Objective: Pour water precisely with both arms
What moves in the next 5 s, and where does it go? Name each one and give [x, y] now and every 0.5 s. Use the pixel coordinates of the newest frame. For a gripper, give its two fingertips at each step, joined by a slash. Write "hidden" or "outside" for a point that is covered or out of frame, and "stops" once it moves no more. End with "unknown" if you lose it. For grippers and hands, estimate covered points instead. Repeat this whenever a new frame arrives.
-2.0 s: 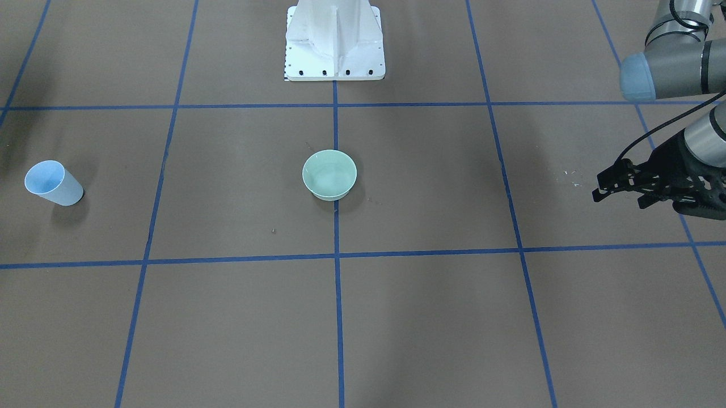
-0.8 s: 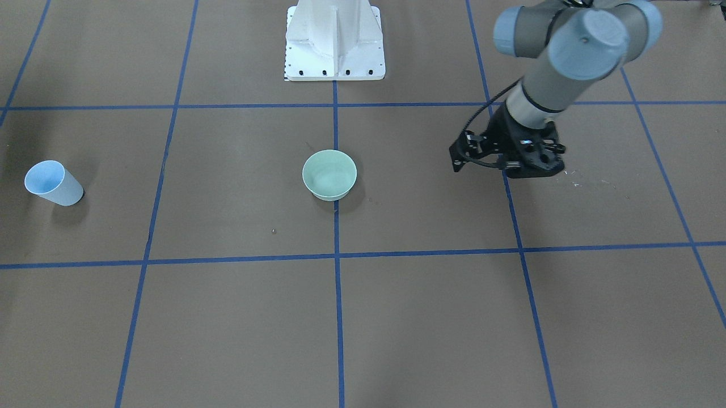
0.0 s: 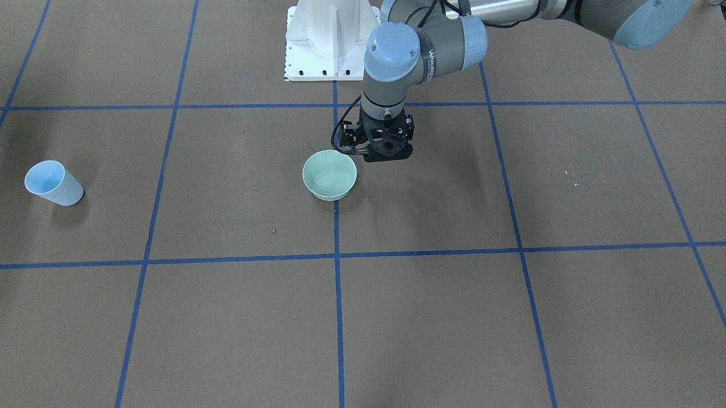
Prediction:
pale green bowl: [329, 175] [329, 175] [329, 175] [329, 175] [329, 173] [330, 172] [335, 174] [359, 175] [443, 178] [528, 181] [582, 184]
robot's left gripper: [391, 149]/[352, 152] [384, 162]/[347, 164] [374, 164]/[342, 166] [367, 167]/[341, 169] [355, 170]/[351, 170] [352, 168]/[351, 168] [351, 167]/[350, 167] [381, 173]/[380, 173] [468, 182]/[467, 182] [562, 185]/[561, 185] [612, 187]/[611, 187]

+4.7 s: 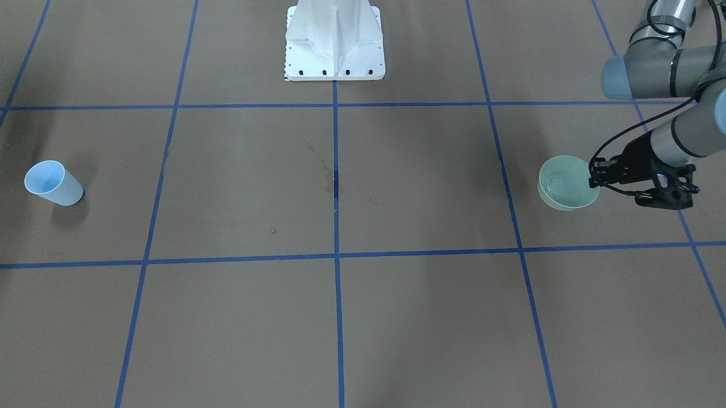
pale green bowl: [568, 182] [594, 185] stops
robot's left gripper: [592, 185]/[591, 185] [618, 187]/[617, 187] [622, 187]/[620, 187] [624, 187]/[621, 186] [639, 190]/[618, 187] [690, 195]/[651, 189] outside outside outside outside outside

